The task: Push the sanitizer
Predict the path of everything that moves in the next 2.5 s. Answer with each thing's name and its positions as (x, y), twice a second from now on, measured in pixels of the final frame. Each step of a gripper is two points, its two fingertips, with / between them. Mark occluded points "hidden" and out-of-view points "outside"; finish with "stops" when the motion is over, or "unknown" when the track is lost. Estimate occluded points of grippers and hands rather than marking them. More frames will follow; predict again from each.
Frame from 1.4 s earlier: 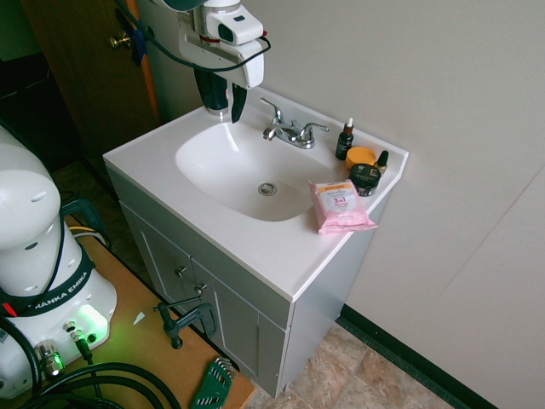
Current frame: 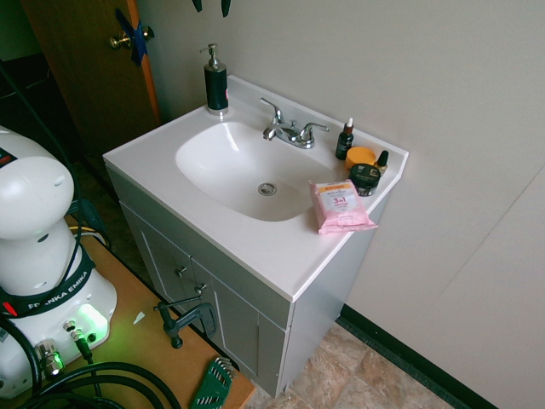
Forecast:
robot gripper: (199, 11)/(225, 16) (203, 19)/(218, 22) (206, 28)/(211, 29) (207, 39)/(211, 40) (207, 47)/(211, 48) (206, 50)/(209, 52)

